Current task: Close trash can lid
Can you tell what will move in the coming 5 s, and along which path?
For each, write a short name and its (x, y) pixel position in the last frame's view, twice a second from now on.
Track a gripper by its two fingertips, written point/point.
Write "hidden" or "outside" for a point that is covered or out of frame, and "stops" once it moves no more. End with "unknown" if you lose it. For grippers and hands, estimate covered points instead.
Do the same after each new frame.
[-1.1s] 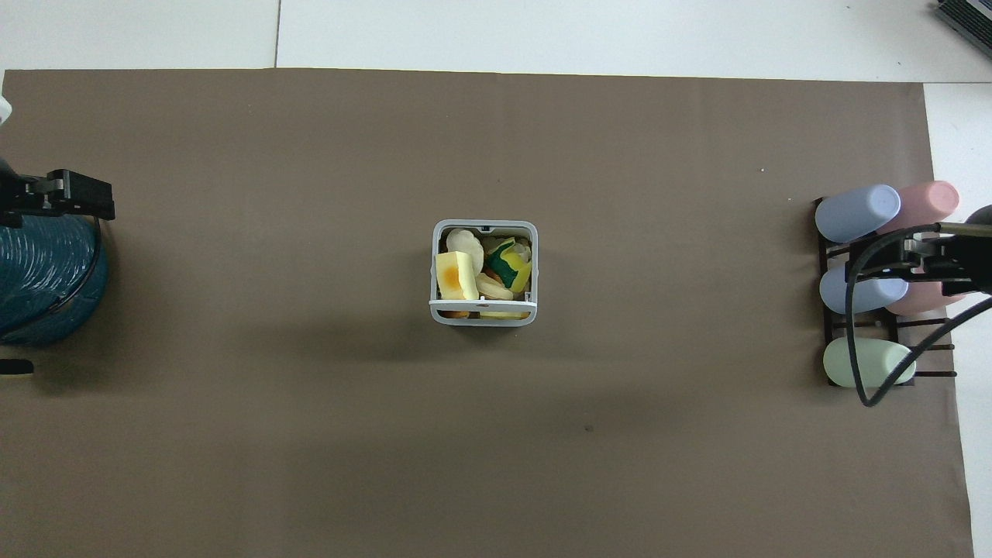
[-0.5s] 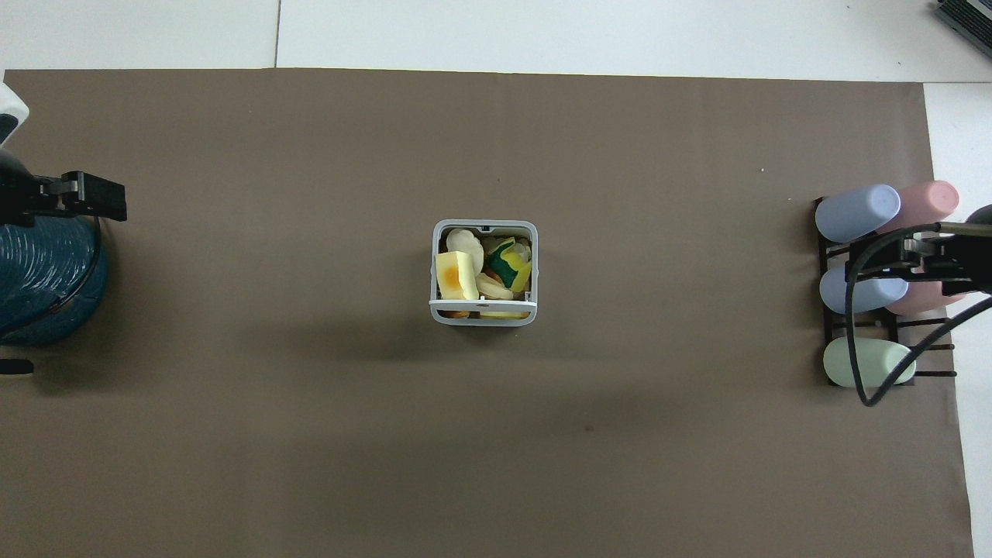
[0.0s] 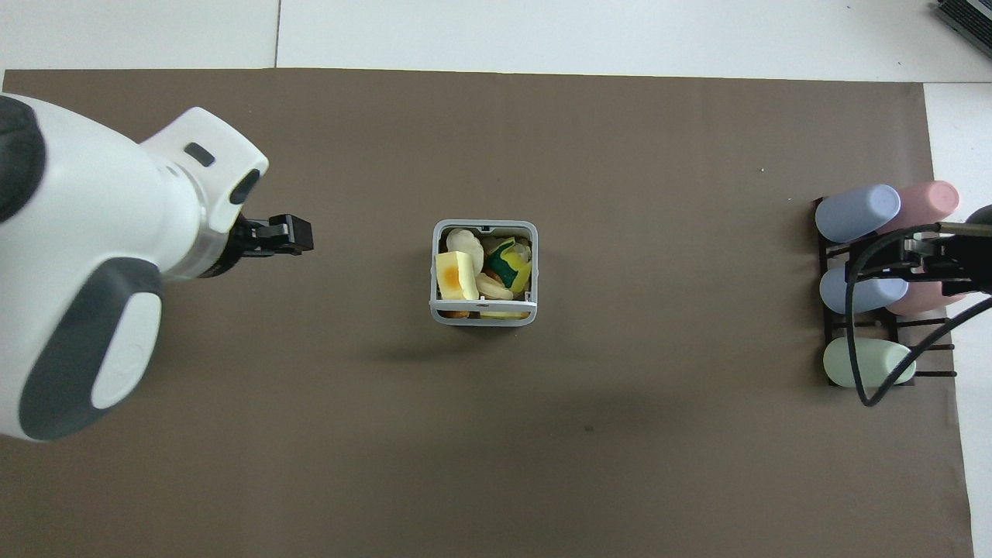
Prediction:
white trash can lid: (484, 310) (484, 310) (484, 310) (484, 305) (484, 283) (485, 274) stops
robot's left gripper: (288, 241)/(209, 250) (381, 302)/(353, 305) (476, 354)/(453, 355) (503, 307)/(485, 311) (485, 268)/(476, 270) (488, 255)/(482, 257) (495, 248)/(488, 250) (494, 249)/(488, 251) (482, 233)/(474, 236) (390, 203)/(382, 207) (238, 213)/(226, 215)

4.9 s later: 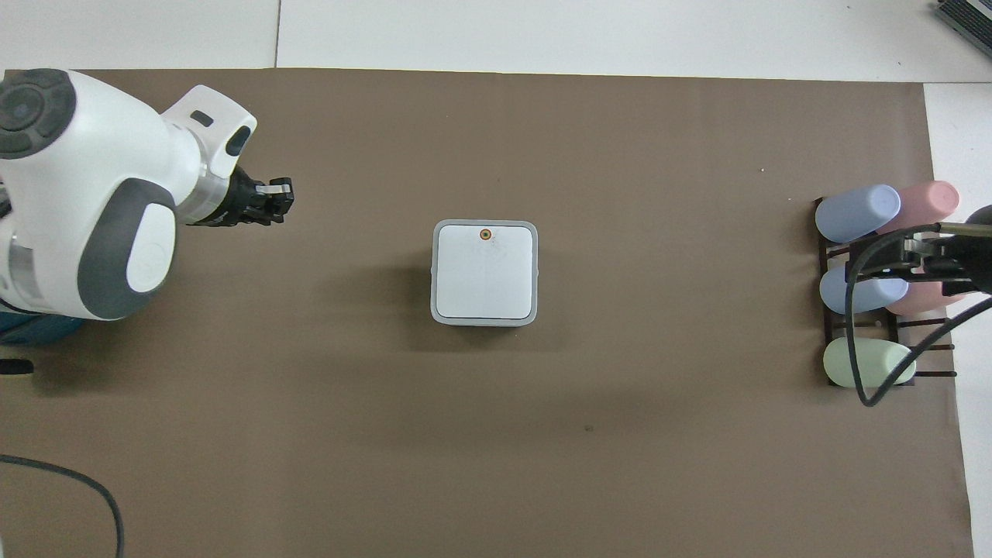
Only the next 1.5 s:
robot's left gripper: (272, 212)/(261, 215) (163, 216)/(146, 218) (113, 245)/(93, 247) (119, 253)/(62, 258)

